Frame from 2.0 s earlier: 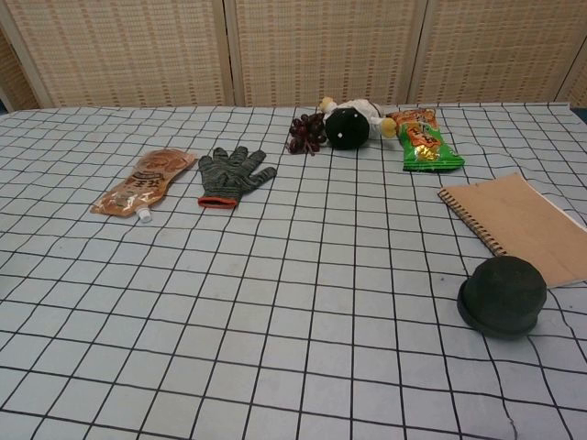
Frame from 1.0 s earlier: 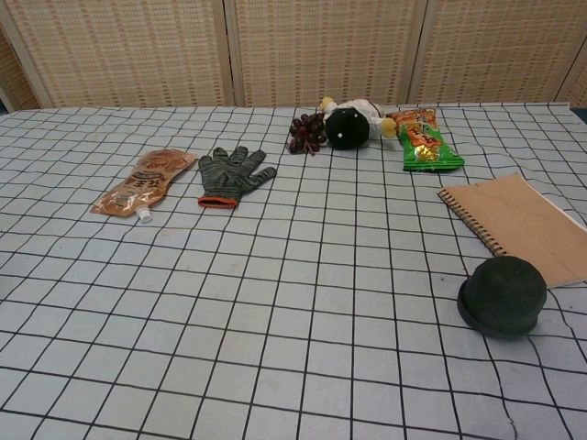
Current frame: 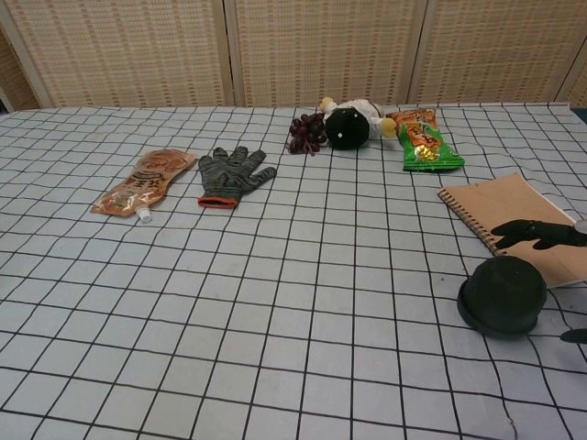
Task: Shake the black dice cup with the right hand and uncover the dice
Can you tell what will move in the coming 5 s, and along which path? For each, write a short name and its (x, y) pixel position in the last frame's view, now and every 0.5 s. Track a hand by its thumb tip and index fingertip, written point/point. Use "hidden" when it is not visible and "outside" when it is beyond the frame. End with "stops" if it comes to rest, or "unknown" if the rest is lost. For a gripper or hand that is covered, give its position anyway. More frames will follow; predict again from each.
black dice cup cover: (504, 293) (504, 293) (504, 293) (507, 296) (520, 303) (521, 280) (531, 235) (567, 197) (571, 184) (571, 162) (567, 173)
black dice cup base: (497, 307) (497, 307) (497, 307) (500, 310) (511, 318) (510, 294) (521, 248) (560, 209) (564, 196) (562, 174) (558, 187)
right hand: (561, 336)/(492, 232) (543, 341)/(473, 241) (526, 341)/(459, 248) (526, 346)/(463, 267) (533, 341)/(482, 279) (530, 318)/(482, 256) (539, 273)/(497, 210) (579, 234)/(540, 173) (584, 221)/(544, 159) (583, 201)/(550, 131) (575, 214)/(537, 147)

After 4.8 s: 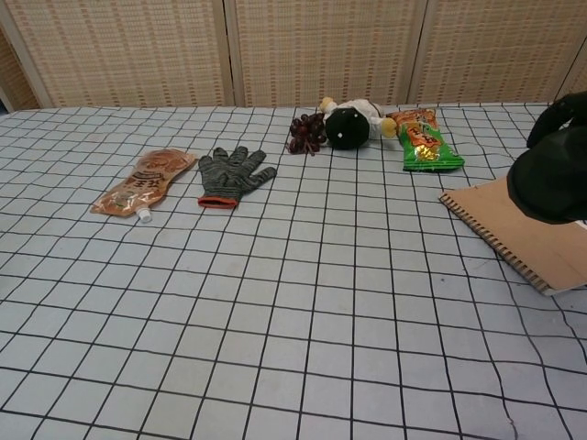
black dice cup cover: (559, 171) (579, 175) (559, 164) (566, 179) (559, 214) (519, 246) (499, 260) (504, 251) (508, 239) (548, 207) (575, 249)
black dice cup base: (548, 186) (571, 189) (548, 180) (556, 193) (549, 227) (507, 260) (485, 281) (481, 282) stops
right hand: (571, 214)/(528, 145) (582, 215)/(551, 149) (564, 207)/(526, 138) (572, 219)/(536, 155) (562, 249)/(529, 192) (523, 280)/(485, 226) (509, 295)/(464, 241) (517, 284)/(468, 231) (515, 272)/(474, 219) (554, 239)/(520, 182) (576, 281)/(551, 226)

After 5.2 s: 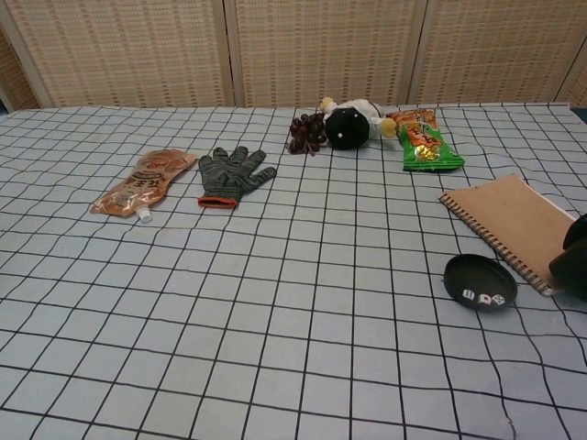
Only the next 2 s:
black dice cup cover: (585, 269) (579, 277) (585, 306) (577, 325) (572, 331)
right hand: (585, 301)/(565, 247) (585, 309)/(555, 253) (585, 335)/(561, 281) (585, 316)/(550, 242) (585, 289)/(554, 209)

